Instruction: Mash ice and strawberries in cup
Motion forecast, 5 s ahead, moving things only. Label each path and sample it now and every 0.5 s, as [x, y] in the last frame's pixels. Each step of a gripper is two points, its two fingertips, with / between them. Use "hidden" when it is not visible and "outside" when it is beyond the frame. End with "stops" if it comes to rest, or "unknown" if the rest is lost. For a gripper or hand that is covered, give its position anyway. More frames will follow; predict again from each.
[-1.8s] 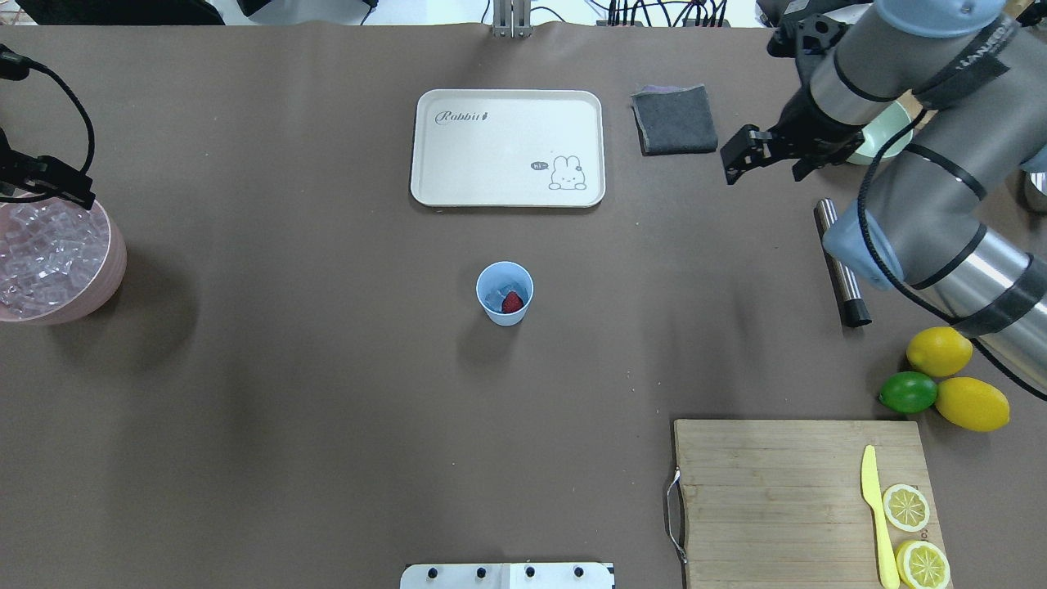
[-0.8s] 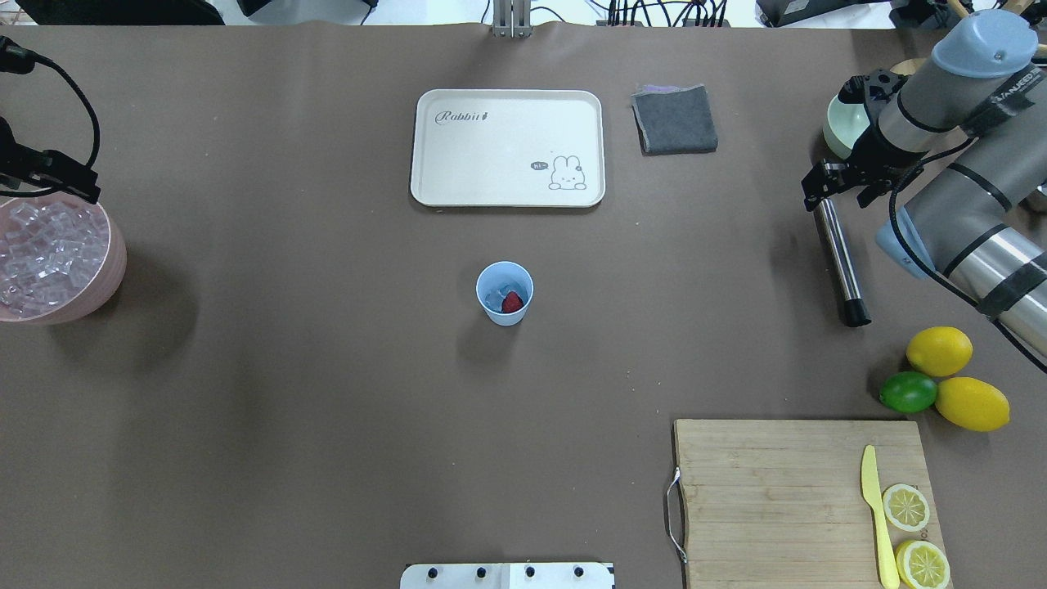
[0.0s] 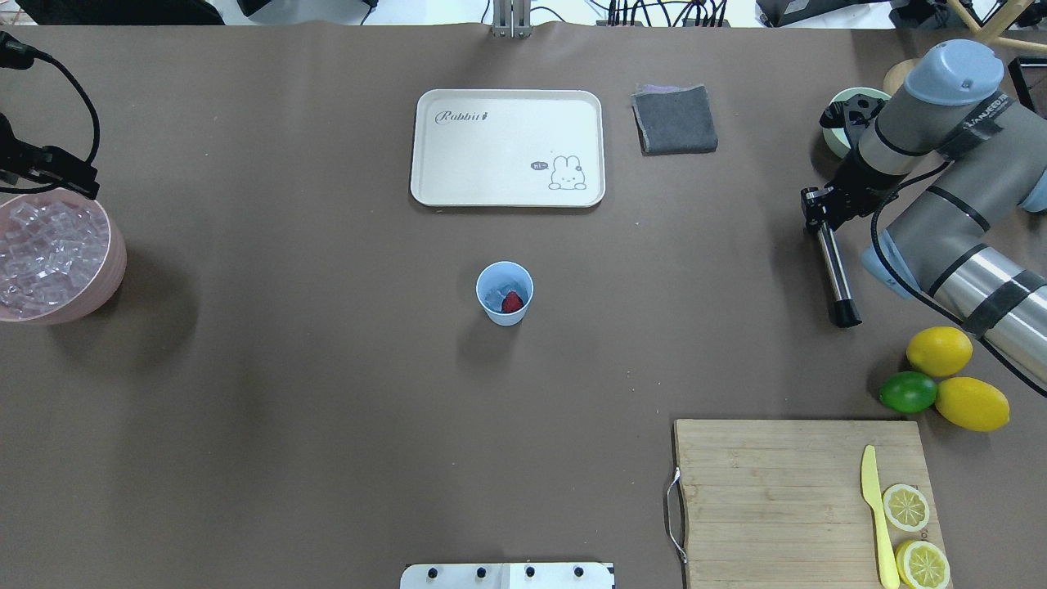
steel muddler with black tip: [833, 259] [796, 218] [759, 178] [671, 166] [588, 179] [505, 192] [491, 198] [501, 211] [506, 234] [507, 247] [504, 229]
robot's right gripper: [802, 230]/[829, 228] [796, 190]/[812, 188] [740, 138]/[758, 133] [634, 118]/[651, 110] [545, 113]/[563, 102] [468, 149]/[487, 136] [471, 161]/[489, 150] [484, 179]/[501, 168] [487, 201]/[503, 191] [489, 215]/[505, 204] [485, 212]/[502, 202]

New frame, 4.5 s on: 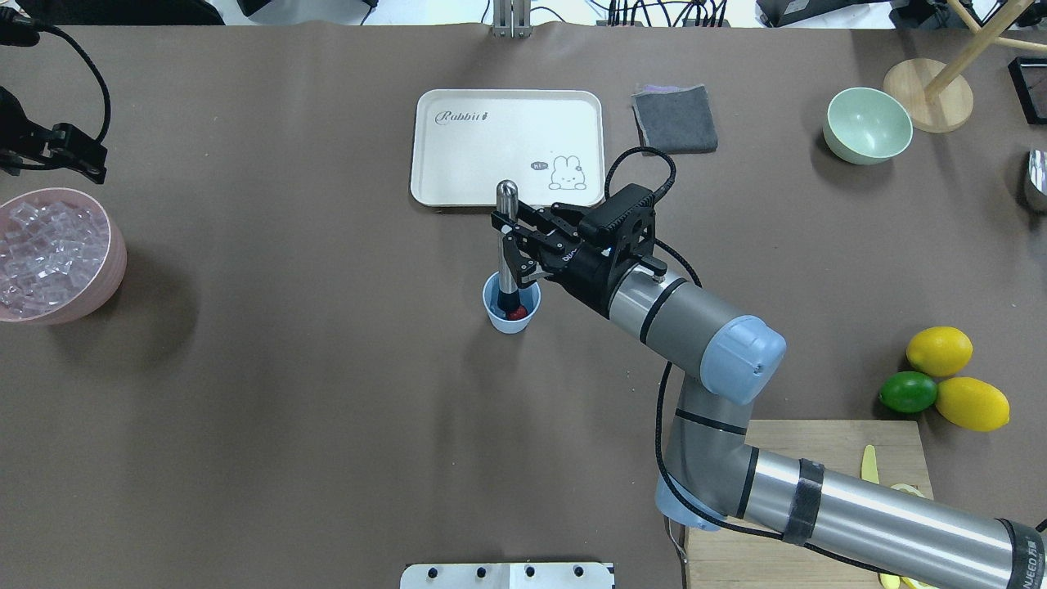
steel muddler with black tip: [507, 247] [504, 229] [501, 215] [507, 237] [508, 224] [510, 210] [524, 188] [605, 166] [709, 189] [775, 230] [809, 246]
robot's left gripper: [21, 167]/[99, 176] [20, 167]/[98, 176] [20, 168]/[98, 177] [20, 168]/[98, 177] [18, 167]/[97, 176] [15, 168]/[94, 177] [11, 168]/[90, 177] [9, 169]/[88, 177] [3, 160]/[84, 168] [1, 159]/[83, 166] outside/[78, 180]
robot's right gripper: [489, 215]/[505, 204] [485, 212]/[502, 201] [484, 181]/[501, 171] [489, 205]/[505, 194] [490, 215]/[506, 205] [488, 213]/[504, 202] [495, 148]/[514, 138] [579, 113]/[598, 106] [696, 152]/[714, 149] [751, 198]/[767, 196] [789, 230]/[805, 227]

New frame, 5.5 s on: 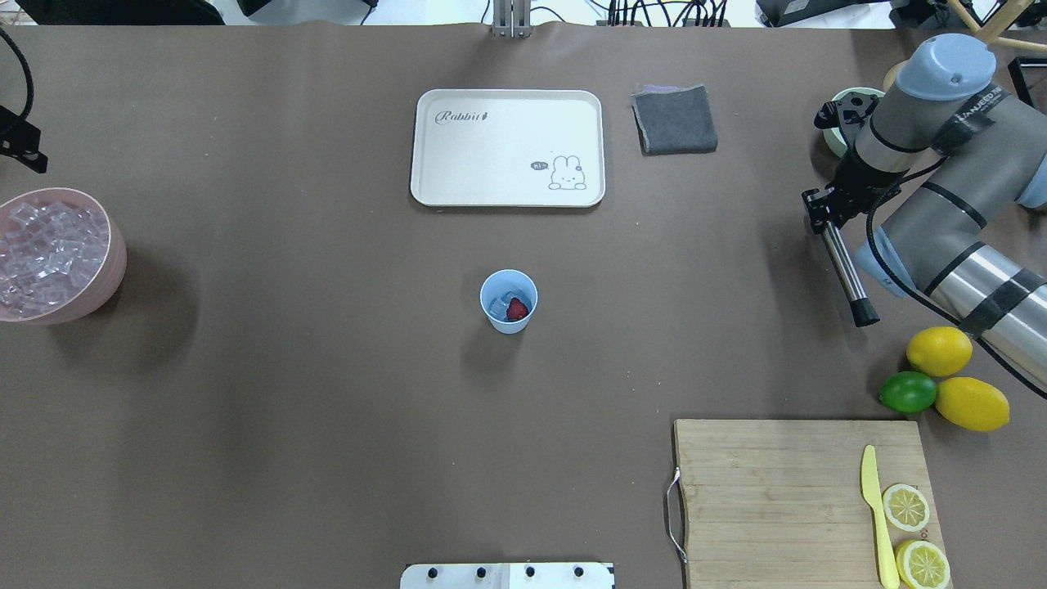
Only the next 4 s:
robot's left gripper: outside/[41, 166] outside/[5, 153] outside outside outside outside outside stops
robot's right gripper: [812, 232]/[828, 229] [820, 227]/[841, 225] [855, 183]/[910, 183] [976, 161]/[1036, 159] outside outside outside outside outside

